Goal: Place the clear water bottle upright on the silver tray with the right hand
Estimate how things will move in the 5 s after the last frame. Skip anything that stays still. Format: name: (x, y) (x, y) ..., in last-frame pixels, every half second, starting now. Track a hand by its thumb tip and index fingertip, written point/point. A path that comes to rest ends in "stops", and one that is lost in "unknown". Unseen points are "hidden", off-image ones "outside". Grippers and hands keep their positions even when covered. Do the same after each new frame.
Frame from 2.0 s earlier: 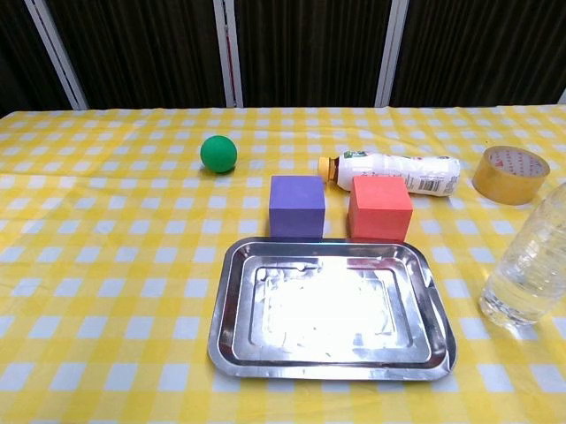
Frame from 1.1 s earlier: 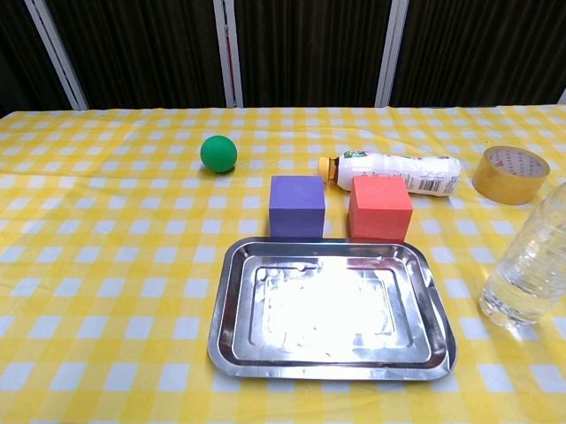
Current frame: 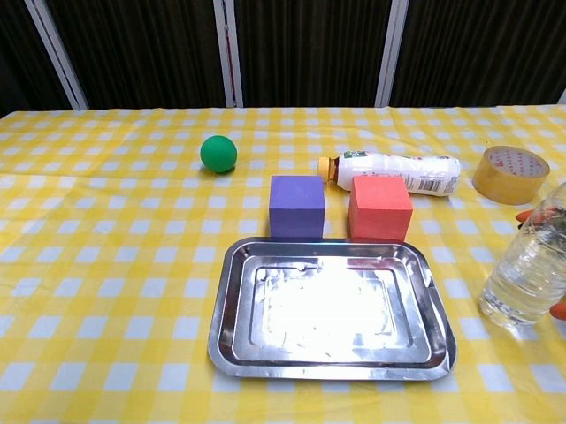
clear water bottle: (546, 247) (546, 247) (544, 247) (546, 248) (546, 246) (544, 222) (535, 162) (507, 153) (454, 162) (469, 84) (504, 12)
right robot hand: (551, 311)/(516, 217) (533, 290)/(501, 215) (533, 285)/(486, 212) (523, 262)/(504, 231) (519, 249)/(510, 233) (514, 225)/(507, 210) (502, 165)/(495, 154) (459, 173)/(453, 161) (396, 188)/(394, 174) (418, 80)/(411, 73) outside

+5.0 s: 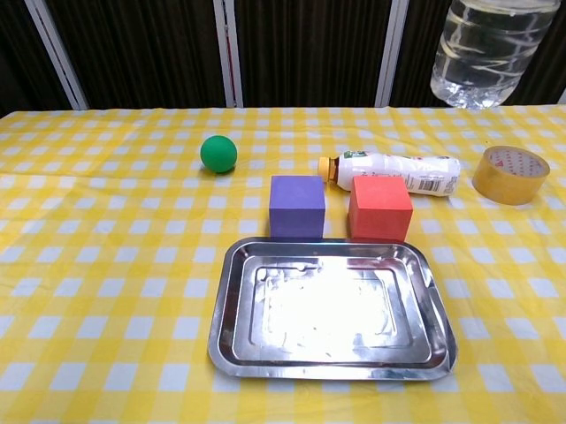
clear water bottle: (506, 9) (485, 113) (495, 125) (528, 22) (532, 92) (486, 141) hidden (559, 172) (494, 146) (512, 192) (518, 233)
right robot hand: outside (425, 162)/(415, 157) (433, 172)/(423, 166) outside (496, 79)/(472, 83) (431, 165)/(417, 157) outside (555, 148)/(531, 135) (444, 155)/(431, 143) (402, 160)/(395, 148) outside

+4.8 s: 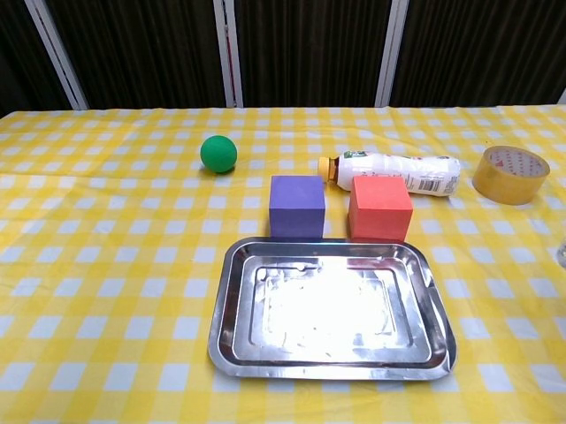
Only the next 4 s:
clear water bottle: (564, 247) (464, 217) (386, 195) (393, 211) (376, 247) (364, 260) stops
right robot hand: outside outside (325, 224)/(327, 208) (340, 231)/(344, 217) (321, 290)/(324, 238) (328, 308)/(335, 234) (494, 315)/(446, 209) outside outside

